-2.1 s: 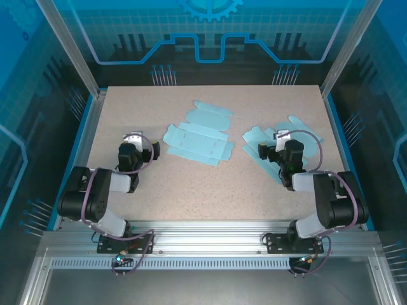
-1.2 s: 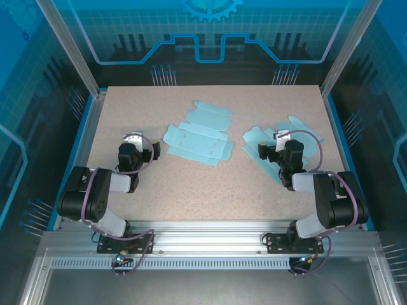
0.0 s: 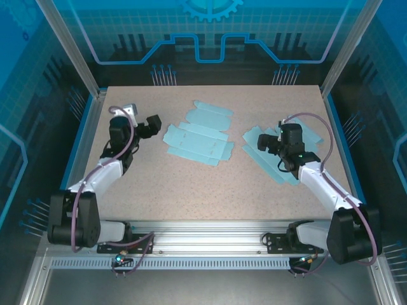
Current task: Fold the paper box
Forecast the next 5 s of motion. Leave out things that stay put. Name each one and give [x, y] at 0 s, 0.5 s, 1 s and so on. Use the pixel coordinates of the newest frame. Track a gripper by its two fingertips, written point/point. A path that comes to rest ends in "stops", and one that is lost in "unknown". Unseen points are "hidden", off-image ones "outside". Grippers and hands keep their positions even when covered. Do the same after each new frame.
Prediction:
light blue paper box blank: [201, 135] [201, 135] [201, 135] [202, 131] [202, 127] [203, 118] [208, 106] [228, 135] [232, 140] [237, 150] [239, 150]
robot's left gripper: [136, 121]/[156, 117] [149, 126]/[167, 122] [156, 129]/[172, 124] [164, 137]/[176, 133] [170, 137]/[173, 136] [177, 114]/[177, 114] [187, 106]/[187, 106] [197, 119]/[197, 120] [201, 126]/[201, 126] [201, 125]/[202, 128] [167, 104]/[183, 127]
robot's right gripper: [264, 139]/[286, 142] [262, 145]/[285, 150] [261, 145]/[283, 150] [261, 144]/[283, 149] [260, 143]/[283, 148] [248, 136]/[270, 137] [221, 121]/[233, 108] [206, 125]/[213, 108] [205, 129]/[208, 119] [206, 127]/[206, 126] [214, 123]/[214, 123]

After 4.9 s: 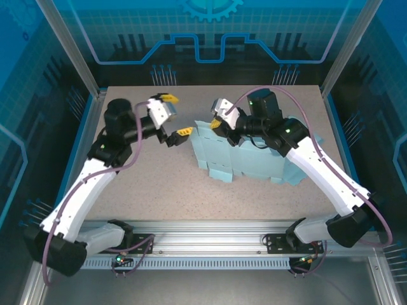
light blue paper box blank: [239, 151] [238, 146] [235, 150] [235, 145] [230, 145] [217, 143] [197, 136] [193, 144] [194, 159] [204, 154] [208, 153]
robot's left gripper: [179, 101]/[192, 127] [168, 116]/[180, 135] [185, 125]/[189, 144] [194, 129]/[196, 141] [196, 136]/[196, 137] [187, 134]/[187, 135] [178, 129]/[178, 130] [171, 135]/[171, 135] [179, 143]/[179, 143] [194, 130]/[194, 130] [205, 127]/[205, 127]
robot's right gripper: [211, 126]/[212, 125] [219, 120]/[220, 119] [222, 121]/[222, 120] [223, 120]/[224, 119] [225, 120]/[225, 119] [236, 134]/[249, 126] [255, 129]/[272, 128] [254, 129]/[277, 129] [251, 124]/[274, 125] [243, 128]/[265, 129] [230, 121]/[239, 126]

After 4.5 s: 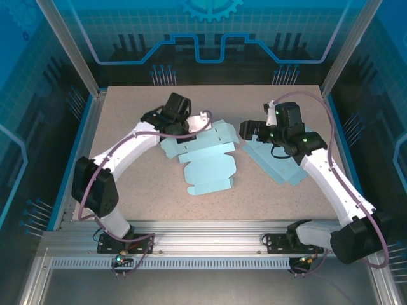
light blue paper box blank: [204, 154] [208, 153] [212, 151] [214, 150] [214, 150] [214, 156] [216, 164] [215, 161] [214, 158] [215, 156] [215, 154]
robot's left gripper: [194, 130]/[194, 130] [205, 126]/[205, 127] [204, 124]/[205, 125] [205, 126]/[206, 129] [192, 129]/[195, 137] [195, 133]/[195, 134] [199, 139]/[199, 139] [200, 134]/[200, 135] stops
robot's right gripper: [243, 128]/[264, 130] [230, 121]/[239, 126] [225, 119]/[232, 126] [226, 123]/[226, 124] [228, 126]/[228, 127] [228, 127]/[230, 130] [241, 125]/[253, 130] [227, 123]/[240, 127] [222, 133]/[234, 138] [219, 134]/[230, 139] [219, 132]/[226, 135]

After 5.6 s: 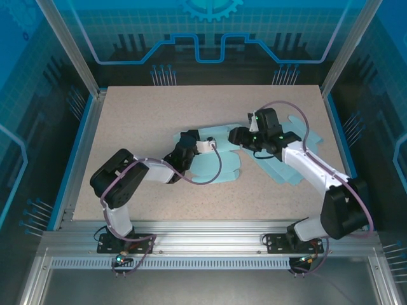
robot's right gripper: [230, 137]/[241, 141] [240, 155]/[249, 159] [236, 144]/[246, 147] [234, 139]/[242, 142] [233, 137]/[240, 140] [228, 144]/[233, 145] [228, 145]/[235, 147] [253, 138]/[260, 141] [253, 128]/[257, 130] [241, 133]/[245, 134] [237, 138]/[240, 139]

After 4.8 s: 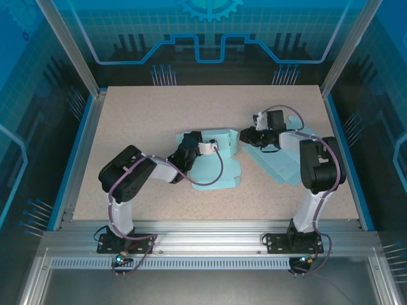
light blue paper box blank: [212, 157] [212, 157] [212, 156] [213, 153] [214, 152] [216, 151] [223, 154] [225, 152] stops
robot's left gripper: [199, 133]/[199, 133] [199, 133]/[199, 133] [201, 131]/[201, 131] [202, 130]/[202, 131] [203, 131]/[203, 131] [204, 131]/[204, 132] [208, 131]/[210, 139] [204, 119]/[217, 136] [171, 116]/[197, 129] [140, 142]/[167, 144] [140, 151]/[162, 146]
robot's right gripper: [239, 137]/[242, 139] [236, 141]/[240, 143] [235, 144]/[240, 145] [232, 145]/[239, 145] [232, 146]/[240, 146] [231, 141]/[237, 139] [235, 139]/[236, 139] [238, 137]/[239, 137] [241, 134]/[242, 134] [244, 137]/[245, 136] [245, 136]/[246, 136]

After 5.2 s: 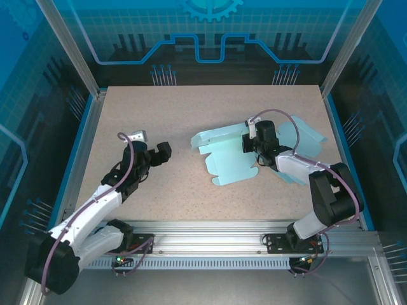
robot's left gripper: [144, 151]/[165, 145] [153, 142]/[173, 137] [168, 143]/[185, 141] [183, 149]/[201, 151] [188, 143]/[207, 145] [191, 141]/[210, 142] [170, 158]/[189, 155] [186, 174]/[205, 171] [202, 163]/[219, 160] [208, 158]/[222, 158] [213, 155]/[228, 155]

